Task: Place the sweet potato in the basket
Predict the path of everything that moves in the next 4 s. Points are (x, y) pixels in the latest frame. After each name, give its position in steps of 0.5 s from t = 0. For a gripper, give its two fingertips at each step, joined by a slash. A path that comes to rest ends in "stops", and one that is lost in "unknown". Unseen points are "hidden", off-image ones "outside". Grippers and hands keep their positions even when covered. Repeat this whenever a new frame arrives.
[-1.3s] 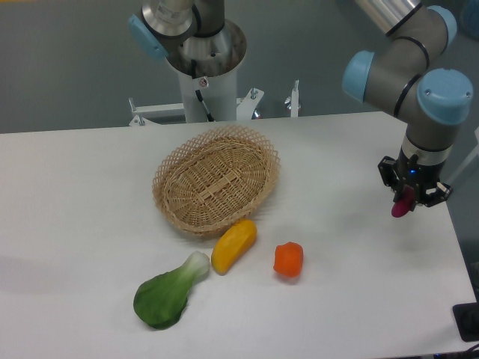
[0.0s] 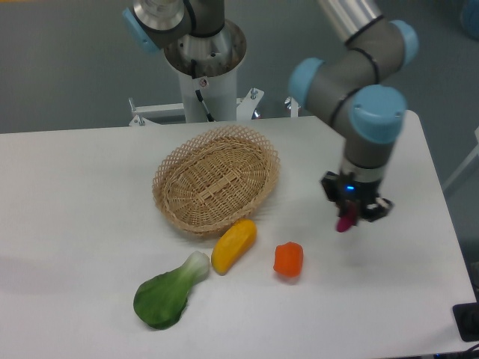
purple sweet potato: (350, 216) (276, 203) (233, 197) (216, 209) stops
gripper: (359, 223)/(343, 215) (280, 210)/(267, 200) (230, 203)/(219, 192) (227, 202)/(204, 177) (249, 207)/(221, 182) (323, 213)/(288, 192) (385, 210)/(346, 188) (422, 205)/(383, 183) (422, 205)/(383, 183)

